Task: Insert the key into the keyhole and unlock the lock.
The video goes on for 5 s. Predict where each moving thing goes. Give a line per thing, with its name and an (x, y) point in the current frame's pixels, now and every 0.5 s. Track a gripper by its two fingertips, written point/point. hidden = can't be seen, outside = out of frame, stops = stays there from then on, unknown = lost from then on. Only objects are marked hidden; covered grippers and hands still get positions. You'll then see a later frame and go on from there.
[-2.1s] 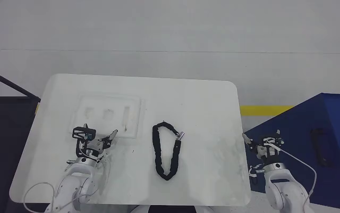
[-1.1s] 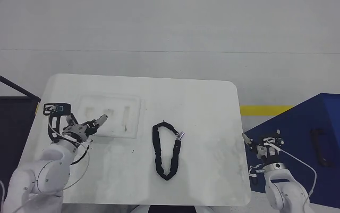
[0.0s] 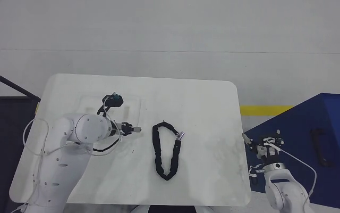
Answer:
robot's left gripper: (112, 127)/(142, 129) (119, 128)/(135, 129) (124, 129)/(129, 129) (123, 128)/(128, 128) (119, 126)/(120, 126) (116, 128)/(116, 128) (103, 126)/(103, 126) stops
robot's right gripper: (241, 135)/(275, 131) (241, 135)/(275, 131) (241, 135)/(275, 131) (241, 135)/(275, 131) (241, 135)/(275, 131) (241, 135)/(275, 131) (241, 135)/(275, 131) (241, 135)/(275, 131) (214, 148)/(245, 136) (193, 159)/(223, 143) (189, 162)/(219, 152)

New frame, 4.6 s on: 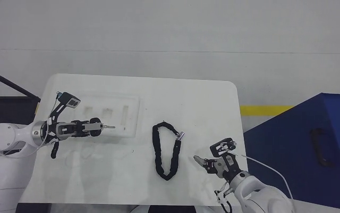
black chain lock: (167, 149) (167, 149) (167, 149) (167, 149) (167, 149) (167, 149) (167, 149) (167, 149) (163, 151) (157, 153) (150, 155)
robot's right gripper: (193, 159)/(223, 143) (189, 159)/(219, 151) (188, 160)/(218, 151) (175, 161)/(205, 158) (168, 160)/(199, 156) (160, 149)/(191, 144) (167, 150)/(192, 147) (165, 146)/(186, 144) (173, 144)/(180, 144) (170, 144)/(171, 144) (154, 149)/(155, 149)

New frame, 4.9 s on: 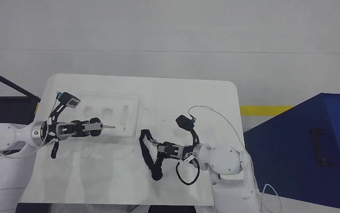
black chain lock: (152, 155) (142, 155) (132, 155) (127, 152) (125, 149) (129, 154) (137, 162) (138, 159) (135, 148) (148, 134) (148, 135)
robot's right gripper: (158, 149)/(159, 149) (155, 149)/(156, 149) (134, 147)/(135, 146) (133, 145)/(134, 144) (131, 139)/(131, 139) (142, 139)/(141, 139) (133, 144)/(132, 144) (133, 143)/(131, 144) (127, 134)/(127, 134) (146, 121)/(146, 121) (146, 121)/(146, 121)

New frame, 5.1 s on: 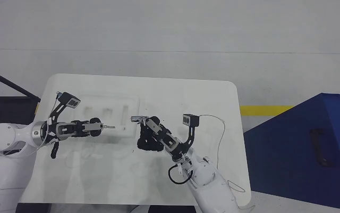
silver key: (107, 127) (106, 118) (111, 122) (117, 130) (118, 131) (119, 131) (116, 135) (115, 137) (114, 138) stops
black chain lock: (148, 135) (143, 147) (143, 147) (143, 145) (142, 146) (141, 146) (140, 149) (138, 150) stops
robot's left gripper: (103, 126)/(103, 126) (102, 116)/(102, 116) (106, 120)/(106, 120) (113, 130)/(113, 130) (114, 131)/(114, 131) (115, 131)/(115, 131) (114, 135)/(114, 135) (106, 135)/(106, 135) (107, 140)/(107, 140) (108, 140)/(108, 140) (110, 141)/(110, 141)
robot's right gripper: (146, 121)/(146, 121) (141, 132)/(141, 132) (143, 131)/(143, 131) (143, 133)/(143, 132) (141, 134)/(141, 133) (139, 135)/(139, 134) (137, 137)/(138, 136) (133, 142)/(133, 142) stops

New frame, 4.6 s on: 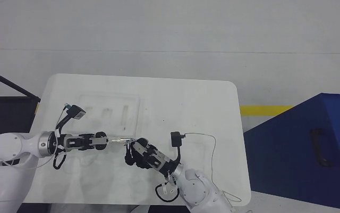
silver key: (113, 141) (116, 141) (118, 141) (121, 141) (123, 142) (123, 142) (122, 141) (122, 141) (121, 141) (126, 138) (133, 134)
black chain lock: (137, 153) (137, 152) (138, 151) (139, 151) (140, 151) (139, 152) (139, 152) (138, 152) (138, 153) (142, 150) (148, 147)
robot's left gripper: (109, 140)/(109, 140) (110, 141)/(110, 141) (115, 143)/(115, 143) (117, 143)/(117, 143) (120, 141)/(120, 141) (121, 144)/(121, 145) (123, 141)/(123, 141) (122, 143)/(122, 144) (120, 137)/(120, 138) (121, 143)/(121, 143) (120, 140)/(121, 141)

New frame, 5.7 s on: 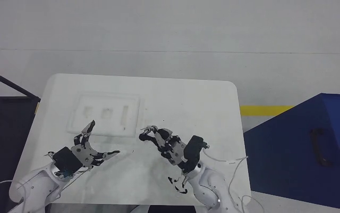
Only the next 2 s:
silver key: (144, 129) (147, 133) (160, 129) (158, 134) (149, 134)
black chain lock: (157, 141) (160, 147) (164, 149) stops
robot's left gripper: (92, 120)/(119, 152) (98, 124)/(123, 158) (101, 127)/(125, 160) (103, 129)/(126, 162) (101, 133)/(122, 168)
robot's right gripper: (155, 132)/(156, 131) (152, 144)/(152, 143) (173, 125)/(174, 124) (168, 131)/(179, 126) (184, 141)/(219, 123)

